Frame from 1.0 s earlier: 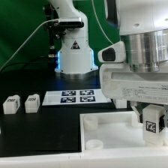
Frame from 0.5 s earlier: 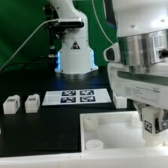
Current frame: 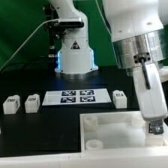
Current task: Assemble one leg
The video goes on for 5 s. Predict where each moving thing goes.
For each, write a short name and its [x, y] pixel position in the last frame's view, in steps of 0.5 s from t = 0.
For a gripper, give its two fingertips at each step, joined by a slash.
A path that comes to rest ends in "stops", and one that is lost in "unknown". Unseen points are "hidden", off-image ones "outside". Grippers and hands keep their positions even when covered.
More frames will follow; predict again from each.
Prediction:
gripper: [156, 122]/[159, 131] [144, 121]/outside [138, 125]/outside [145, 126]/[166, 127] [151, 125]/[162, 129] [159, 125]/[158, 131] [160, 123]/[158, 134] [150, 121]/outside [141, 124]/outside [148, 124]/outside [154, 124]/[164, 129]

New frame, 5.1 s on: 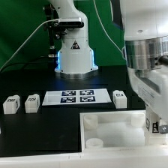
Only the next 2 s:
gripper: [155, 124]/[163, 130] [157, 125]/[156, 132] [158, 122]/[157, 136] [157, 105]/[166, 114] [159, 104]/outside

